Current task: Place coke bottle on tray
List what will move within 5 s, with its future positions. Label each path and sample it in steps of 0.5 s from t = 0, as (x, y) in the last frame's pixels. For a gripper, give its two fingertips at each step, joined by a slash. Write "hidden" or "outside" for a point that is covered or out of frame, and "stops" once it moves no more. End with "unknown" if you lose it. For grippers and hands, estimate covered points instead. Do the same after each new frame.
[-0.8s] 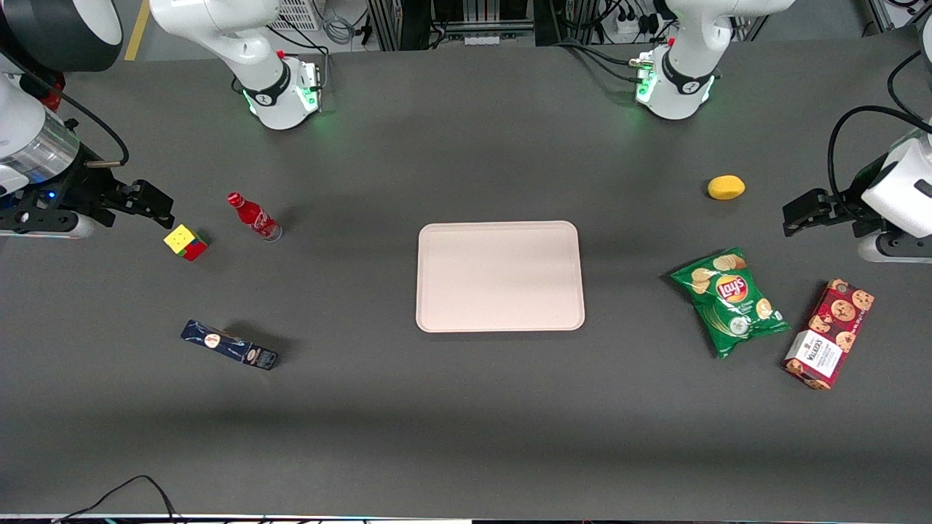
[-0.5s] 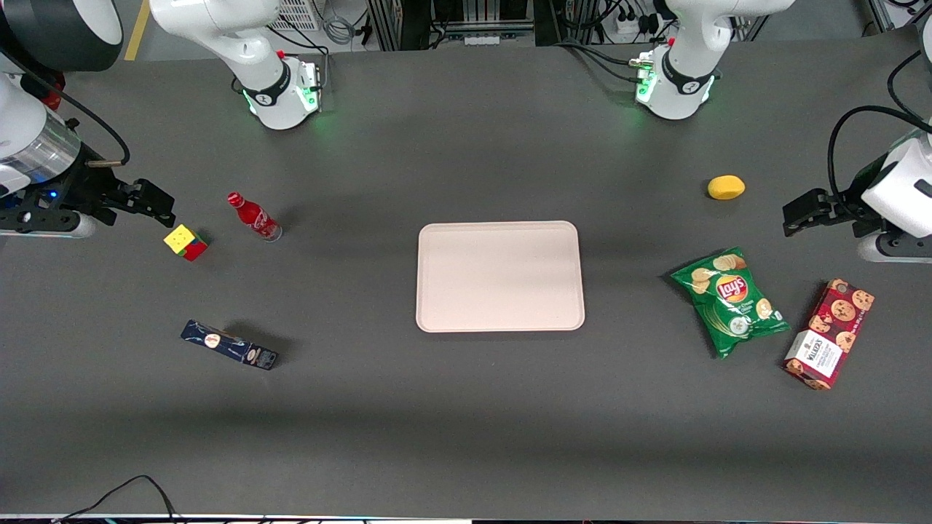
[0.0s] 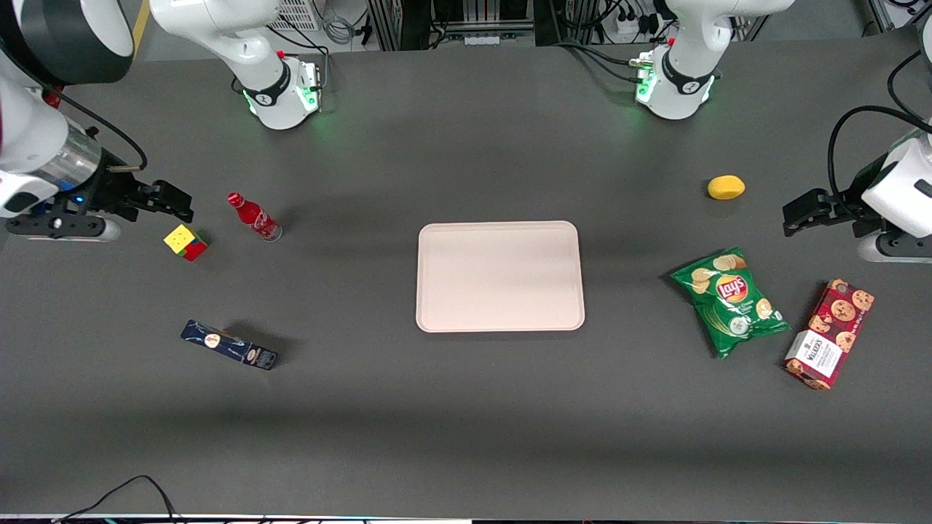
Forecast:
red coke bottle: (256, 218) (256, 218) (256, 218) (256, 218) (256, 218) (256, 218) (250, 219) (241, 220) (232, 221) (258, 231) (301, 238)
left gripper: (192, 218)/(192, 199) (224, 221)/(224, 203) (235, 213)/(236, 196) (247, 206)/(248, 190) (258, 200)/(259, 184) (257, 201)/(258, 189) (247, 201)/(248, 191) (234, 202)/(236, 191) (222, 202)/(224, 191) (246, 210)/(247, 198) (290, 216)/(291, 203)

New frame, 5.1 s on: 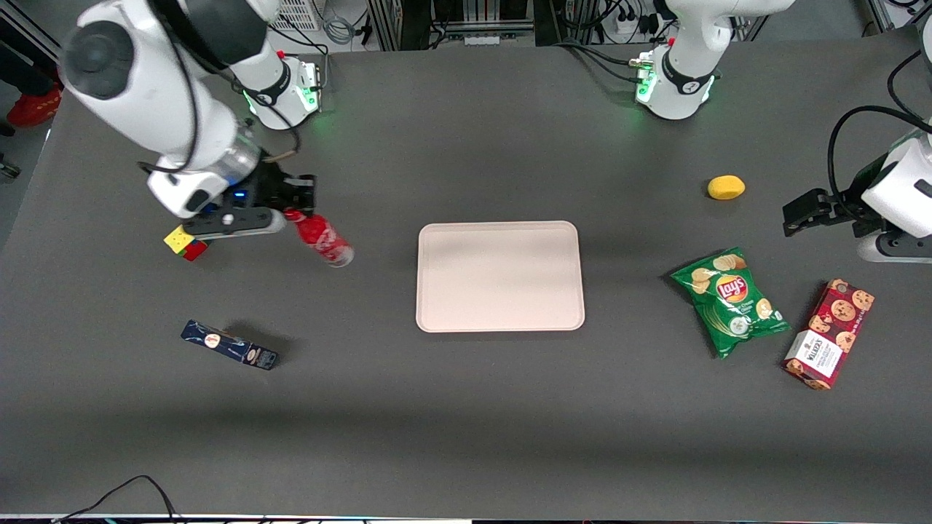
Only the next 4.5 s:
red coke bottle: (322, 237) (402, 248) (434, 259) (434, 265) (435, 270) stops
left gripper: (313, 215)/(315, 202) (405, 230)/(408, 217) (448, 244)/(451, 233) (453, 252)/(456, 240) (457, 259)/(460, 247) (457, 266)/(460, 254) (438, 274)/(439, 257) (376, 277)/(380, 258) (266, 251)/(270, 231) (205, 226)/(205, 205)

